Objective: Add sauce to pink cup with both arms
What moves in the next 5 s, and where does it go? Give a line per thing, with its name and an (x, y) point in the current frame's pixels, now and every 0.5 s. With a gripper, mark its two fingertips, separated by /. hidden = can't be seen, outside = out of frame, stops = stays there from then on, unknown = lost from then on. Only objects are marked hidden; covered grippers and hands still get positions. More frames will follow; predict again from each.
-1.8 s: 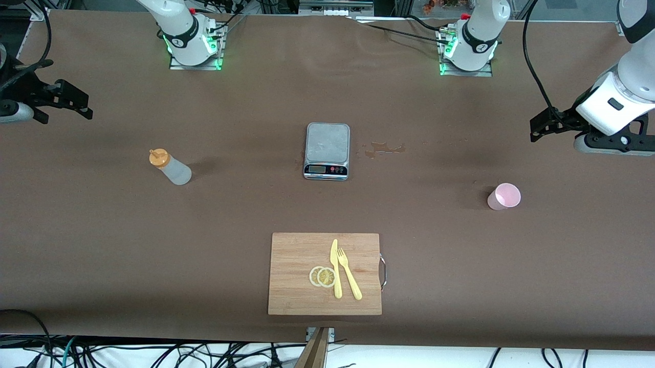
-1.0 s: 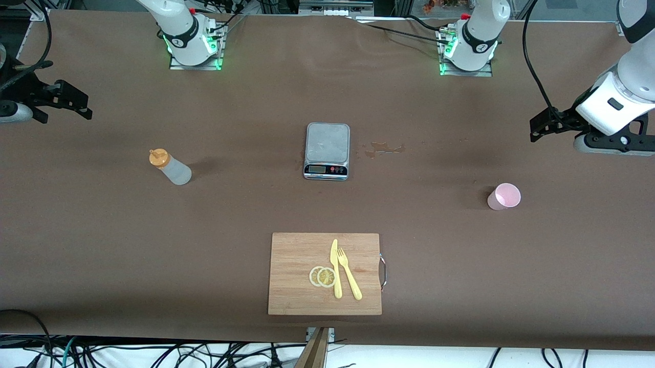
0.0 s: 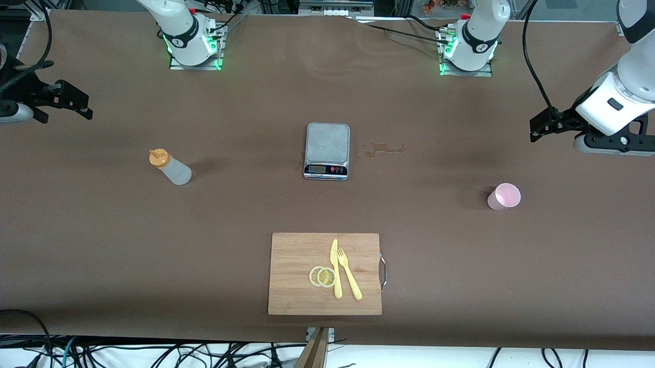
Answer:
robot's left gripper: (534, 138)/(576, 140) (534, 138)/(576, 140) (534, 138)/(576, 140) (534, 138)/(576, 140) (534, 138)/(576, 140) (534, 138)/(576, 140) (541, 143)/(581, 144) (540, 170)/(575, 169) (522, 191)/(553, 193) (511, 196)/(538, 199) (516, 195)/(520, 196)

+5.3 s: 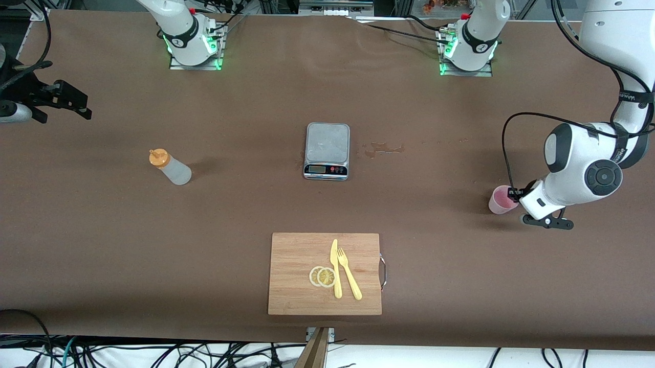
pink cup: (504, 199) (437, 171) (370, 143) (329, 132) (329, 137) stops
robot's left gripper: (515, 199)/(517, 199) (466, 180)/(467, 180) (385, 144)/(386, 144) (336, 130)/(337, 130) (334, 134)/(341, 134) (324, 136)/(352, 135) (357, 137)/(391, 135) (427, 149)/(466, 151) (510, 146)/(552, 146) (552, 141)/(594, 139) (561, 140)/(603, 138)

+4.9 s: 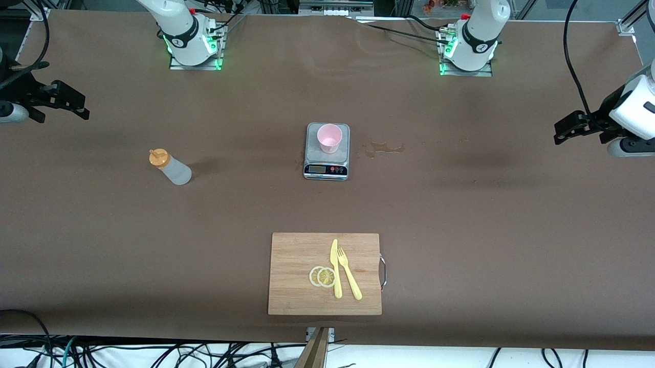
robot's left gripper: (558, 140)/(600, 139) (565, 140)/(607, 137) (568, 136)/(609, 134) (563, 134)/(605, 132) (552, 133)/(594, 133) (549, 133)/(591, 133) (549, 131)/(590, 131) stops
robot's right gripper: (45, 119)/(86, 116) (45, 119)/(86, 116) (45, 119)/(86, 116) (42, 118)/(82, 115) (51, 123)/(89, 107) (66, 137)/(92, 110) (85, 152)/(97, 120) (113, 164)/(115, 133) (140, 172)/(138, 144) (153, 169)/(149, 143) (160, 174)/(158, 149)

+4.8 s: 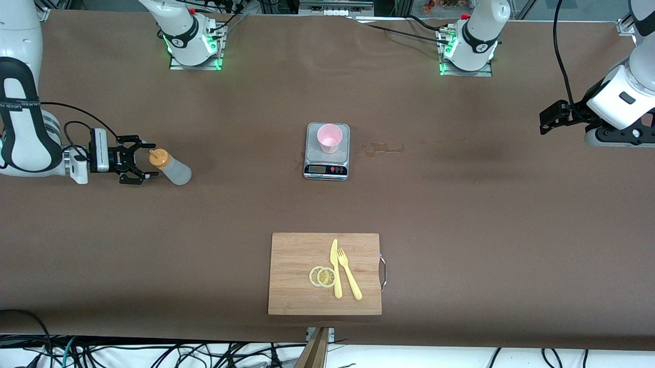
sauce bottle with orange cap: (171, 168) (171, 168) (172, 168) (171, 169) (169, 173) (174, 172) (185, 167) (211, 154) (241, 140) (257, 132) (269, 126)
robot's right gripper: (158, 172)/(155, 146) (163, 176)/(161, 150) (170, 180)/(168, 155) (178, 178)/(177, 160) (178, 176)/(177, 165) (171, 180)/(171, 168) (184, 175)/(184, 163) (216, 166)/(216, 153) (245, 149)/(246, 137) (267, 137)/(269, 125) (268, 131)/(270, 120)

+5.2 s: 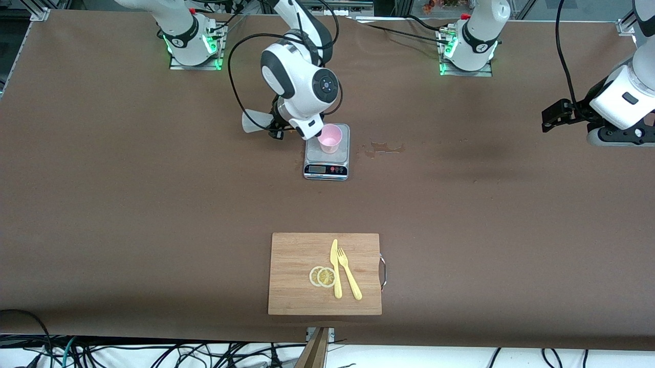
sauce bottle with orange cap: (273, 124) (278, 123) (281, 126) (283, 132) (283, 133) hidden hidden hidden (191, 157) (175, 159) (169, 165)
robot's right gripper: (268, 129)/(269, 118) (271, 126)/(272, 115) (273, 131)/(275, 119) (274, 139)/(276, 127) (274, 138)/(275, 127) (274, 138)/(275, 127) (272, 139)/(274, 128) (231, 145)/(233, 133) (184, 157)/(186, 145) (177, 162)/(178, 150) (173, 170)/(172, 159)

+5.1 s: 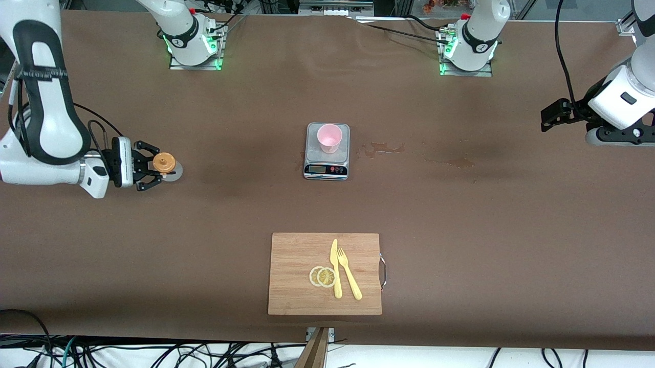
sauce bottle with orange cap: (168, 167) (181, 174) stops
robot's right gripper: (174, 172)/(173, 161) (187, 178)/(186, 167) (191, 182)/(190, 170) (183, 191)/(181, 165) (165, 186)/(162, 159) (131, 180)/(128, 152) (99, 172)/(102, 140) (67, 159)/(90, 128) (66, 148)/(102, 128) (60, 131)/(101, 124) (55, 120)/(97, 114)

